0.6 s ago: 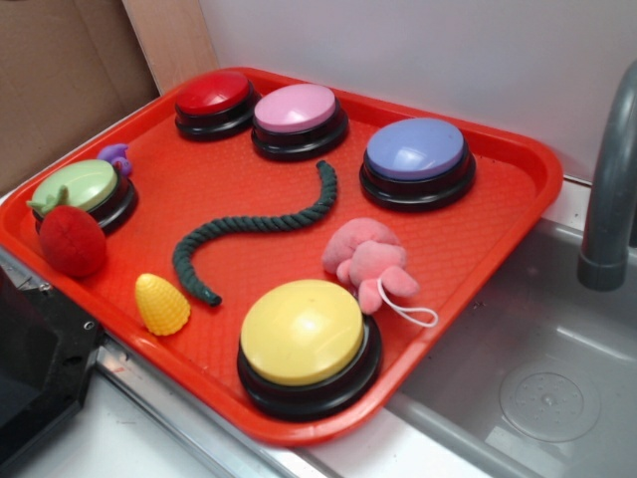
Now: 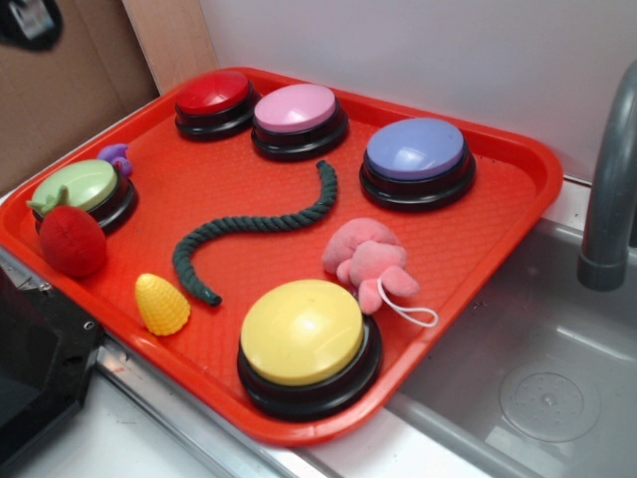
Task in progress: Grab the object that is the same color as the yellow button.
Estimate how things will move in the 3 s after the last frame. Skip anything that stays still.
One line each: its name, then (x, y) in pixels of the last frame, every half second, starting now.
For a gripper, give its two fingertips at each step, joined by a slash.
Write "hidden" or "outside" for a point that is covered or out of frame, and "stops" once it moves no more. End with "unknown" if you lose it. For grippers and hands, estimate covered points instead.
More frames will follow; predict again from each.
robot's right gripper: outside/(45, 45) (63, 131)/(110, 155) (93, 210)/(138, 242) (130, 273)/(177, 315) (140, 293)/(184, 338) (148, 303)/(176, 329) (133, 279)/(161, 303)

